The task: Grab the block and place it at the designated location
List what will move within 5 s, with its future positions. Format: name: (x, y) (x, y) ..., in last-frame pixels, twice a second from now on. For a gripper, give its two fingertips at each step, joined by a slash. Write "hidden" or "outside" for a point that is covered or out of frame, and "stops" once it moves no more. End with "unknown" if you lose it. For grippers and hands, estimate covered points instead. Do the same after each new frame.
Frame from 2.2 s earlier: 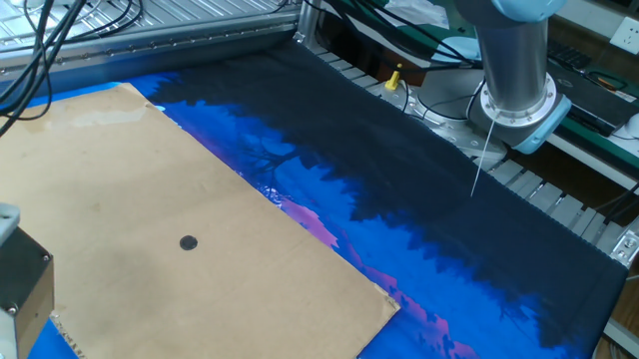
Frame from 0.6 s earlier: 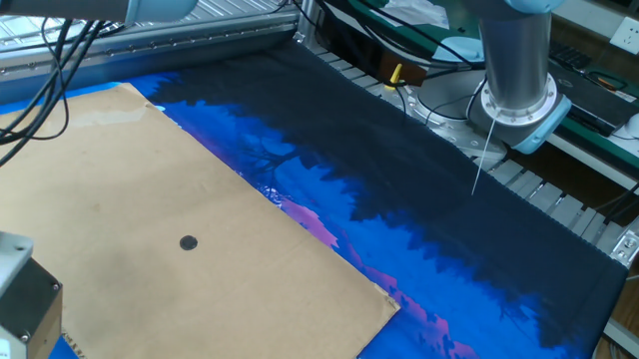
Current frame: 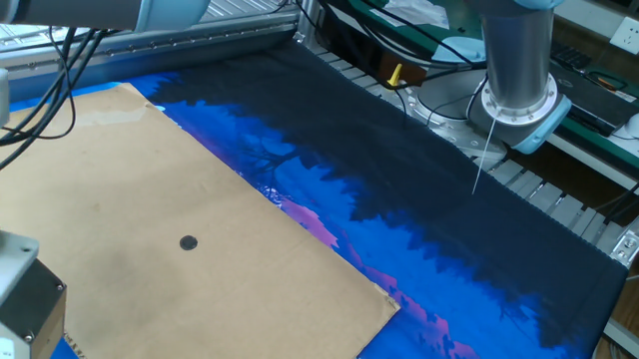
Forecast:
wooden block: hidden hidden hidden hidden hidden hidden (22, 356) (25, 355) (31, 348) (46, 321) (71, 295)
parallel gripper: outside outside outside outside outside outside outside outside outside (8, 291)/(66, 330) (36, 269)/(94, 308)

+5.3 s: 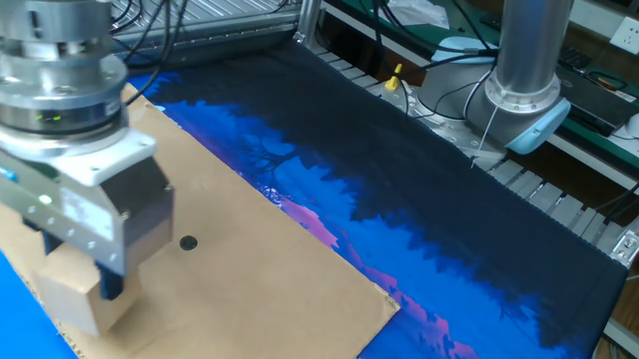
wooden block: (88, 285) (103, 273) (119, 262) (131, 252) (126, 246) (125, 243) (141, 237) (162, 232) (177, 235) (183, 239) (181, 242)
parallel gripper: (54, 259)/(111, 298) (70, 248)/(126, 286) (87, 236)/(141, 273) (100, 227)/(153, 263) (97, 221)/(148, 258) (97, 217)/(145, 255) (113, 211)/(158, 249) (134, 206)/(177, 242) (150, 211)/(194, 244) (159, 214)/(205, 248) (154, 212)/(209, 244)

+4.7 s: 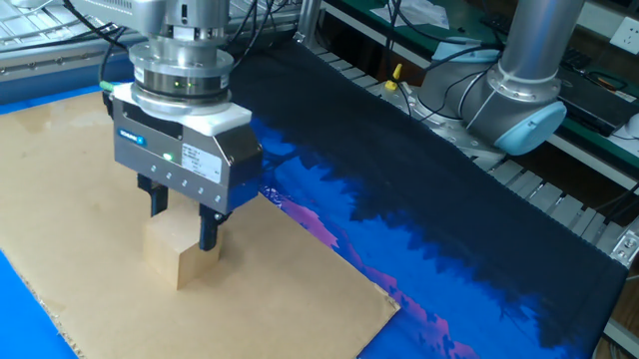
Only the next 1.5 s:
parallel gripper: (158, 215)/(207, 250) (153, 208)/(212, 238) (155, 188)/(224, 223) (128, 134)/(180, 171)

